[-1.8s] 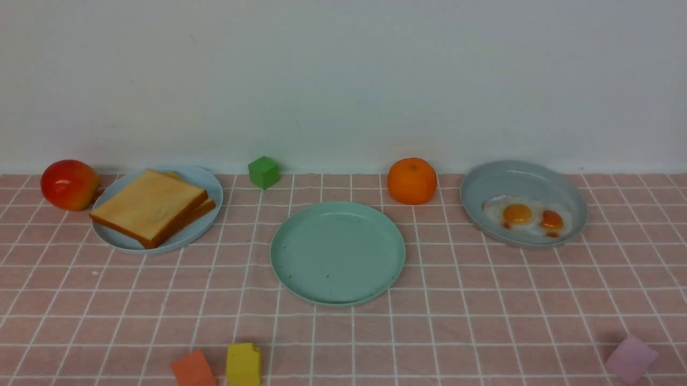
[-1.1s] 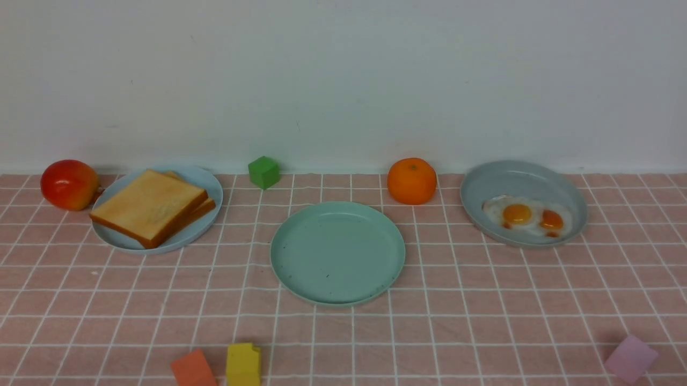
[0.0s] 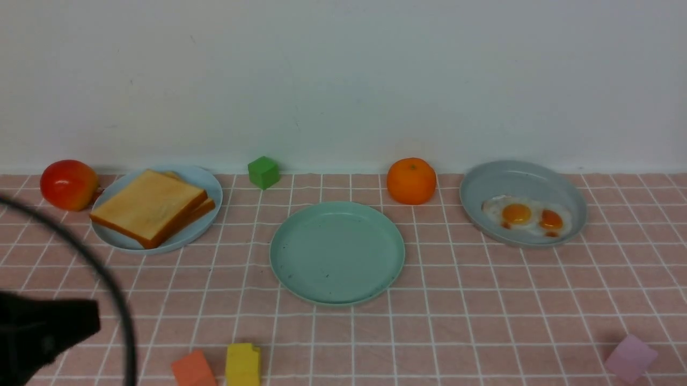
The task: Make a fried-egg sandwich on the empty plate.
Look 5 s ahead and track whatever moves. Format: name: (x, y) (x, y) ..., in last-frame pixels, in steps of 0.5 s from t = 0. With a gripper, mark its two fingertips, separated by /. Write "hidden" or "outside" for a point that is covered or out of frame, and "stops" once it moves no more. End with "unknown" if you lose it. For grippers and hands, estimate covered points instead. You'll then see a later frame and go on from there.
toast slice: (148, 206) (148, 206) (148, 206) (148, 206) (148, 206) (148, 206) (148, 206) (157, 174) (206, 182) (280, 223) (339, 255)
robot's left gripper: (68, 319)/(89, 317) (155, 330)/(160, 330) (174, 304)/(174, 304) (163, 200)/(163, 200) (156, 202)/(179, 211) (167, 206)/(190, 217) (178, 211)/(180, 212) (166, 167)/(166, 167) (336, 207)/(336, 207) (361, 239)/(362, 240) (348, 232)/(372, 251)

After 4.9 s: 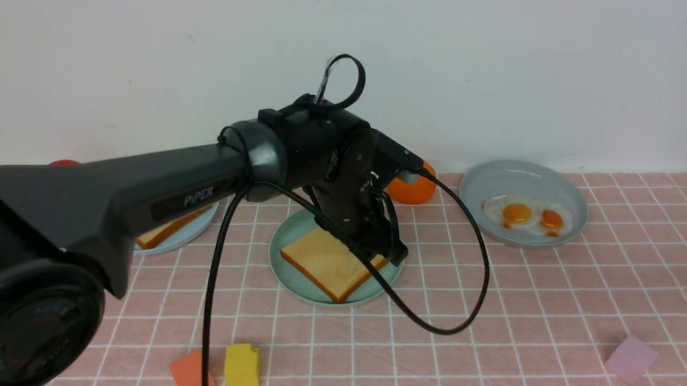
fried egg: (513, 212) (513, 212) (513, 212) (513, 212) (513, 212) (509, 212) (521, 207) (467, 207) (362, 212) (328, 229) (339, 240)
robot's left gripper: (352, 238)/(373, 255) (337, 71)/(337, 71) (102, 253)/(102, 253) (72, 237)/(72, 237) (103, 240)/(103, 240) (102, 238)/(102, 238) (102, 238)/(102, 238) (93, 240)/(94, 241) (79, 260)/(81, 261) (78, 267)/(80, 269) (78, 269)/(81, 271)
robot's right gripper: outside (623, 245)/(633, 240) (566, 200)/(576, 201) (539, 194)/(561, 201) (525, 196)/(546, 203) (519, 196)/(534, 202) (529, 191)/(534, 193) (551, 136)/(555, 137) (375, 177)/(379, 178) (340, 202)/(344, 204) (346, 204)/(360, 209)

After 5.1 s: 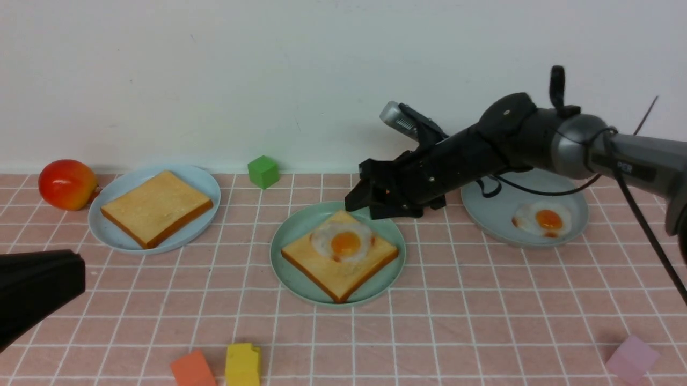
toast slice: (157, 209) (157, 209) (157, 209) (157, 209) (157, 209) (157, 209) (151, 208) (158, 137) (285, 201) (335, 234) (335, 245)
robot's left gripper: (78, 268)/(81, 271) (132, 271)/(136, 273) (188, 233)/(188, 233) (154, 212)/(154, 212) (165, 200)/(183, 207) (165, 212)/(186, 224) (175, 219)/(177, 220) (185, 137)/(188, 139) (340, 237)/(342, 239) (356, 239)/(358, 242) (357, 249)/(361, 254)
robot's right gripper: (348, 202)/(369, 210) (484, 147)/(500, 149) outside outside outside outside outside outside outside outside outside

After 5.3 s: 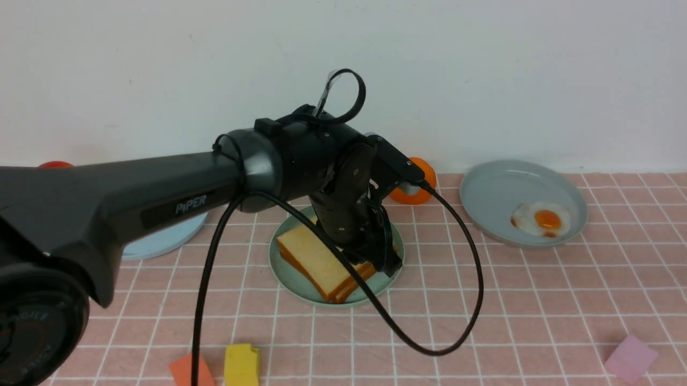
robot's left gripper: (353, 245)/(366, 258) (366, 183)/(383, 195) (205, 192)/(205, 192) (111, 327)/(111, 327) outside outside outside outside (126, 383)/(126, 383) outside outside

